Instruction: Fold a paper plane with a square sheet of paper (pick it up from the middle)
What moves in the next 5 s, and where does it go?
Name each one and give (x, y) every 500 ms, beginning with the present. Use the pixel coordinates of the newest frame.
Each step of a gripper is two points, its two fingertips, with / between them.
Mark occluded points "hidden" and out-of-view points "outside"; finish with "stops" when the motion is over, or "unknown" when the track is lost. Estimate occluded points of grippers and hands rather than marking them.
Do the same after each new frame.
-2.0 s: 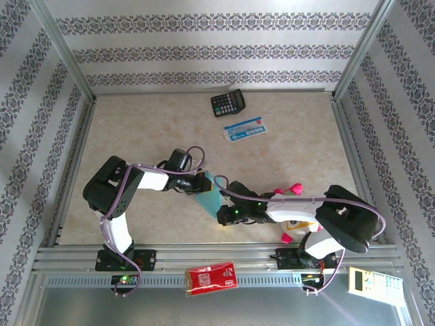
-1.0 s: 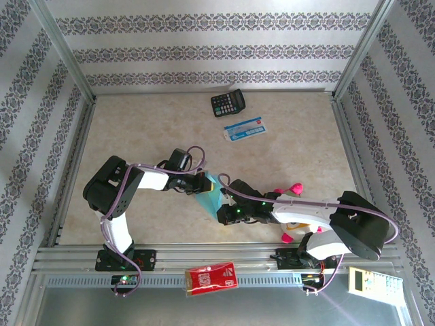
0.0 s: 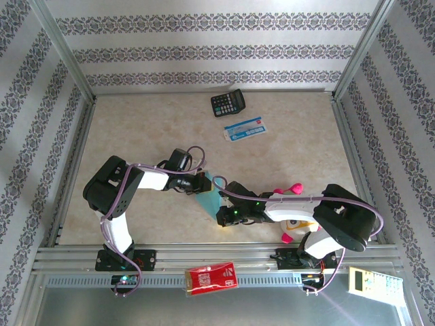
robot's right gripper: (218, 221)/(219, 221) (220, 224)/(220, 224) (217, 213)/(218, 213) (215, 212)/(215, 212) (215, 213)/(215, 213) (216, 218)/(216, 218) (217, 222)/(217, 222) (216, 211)/(216, 211) (212, 212)/(212, 212) (214, 215)/(214, 215) (215, 215)/(215, 215)

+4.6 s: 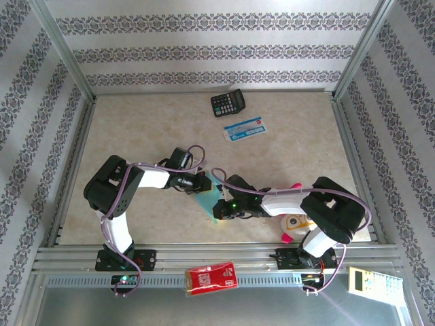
robot's left gripper: (212, 189)/(212, 189) (206, 181)/(210, 180) (211, 201)/(211, 201) (215, 205)/(215, 205) (215, 199)/(216, 199) (210, 189)/(210, 188) (209, 182)/(209, 182) (206, 170)/(206, 170) (202, 173)/(203, 172) (217, 201)/(220, 200) (218, 204)/(221, 203)

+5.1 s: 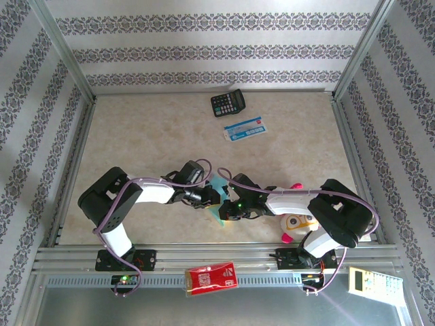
robot's left gripper: (218, 204)/(221, 203) (213, 192)/(216, 191) (209, 183)/(212, 182) (216, 193)/(219, 192) (218, 192)/(221, 191) (214, 187)/(217, 186) (212, 181)/(215, 180) (211, 176)/(214, 175) (204, 166)/(208, 164) (196, 176)/(201, 173) (206, 187)/(209, 186)
robot's right gripper: (221, 217)/(221, 217) (221, 218)/(221, 218) (221, 218)/(221, 218) (221, 218)/(221, 218) (221, 218)/(221, 218) (220, 218)/(220, 218) (220, 217)/(220, 217) (220, 217)/(220, 217) (221, 218)/(221, 218) (225, 202)/(230, 202) (224, 205)/(230, 205)

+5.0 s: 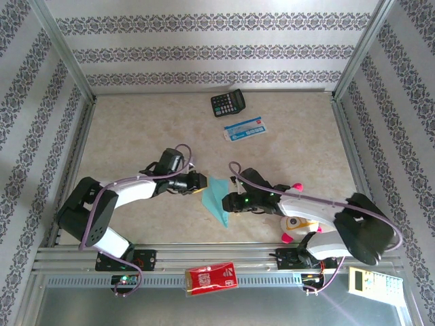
robot's left gripper: (205, 187)/(209, 185) (222, 192)/(222, 192) stops
robot's right gripper: (224, 205)/(230, 205) (220, 212)/(224, 211) (218, 212)/(221, 212) (219, 214)/(222, 213) (221, 220)/(223, 219) (218, 209)/(220, 209) (219, 210)/(221, 210) (220, 217)/(220, 217) (220, 219)/(221, 219) (222, 223)/(223, 223) (225, 226)/(225, 226)

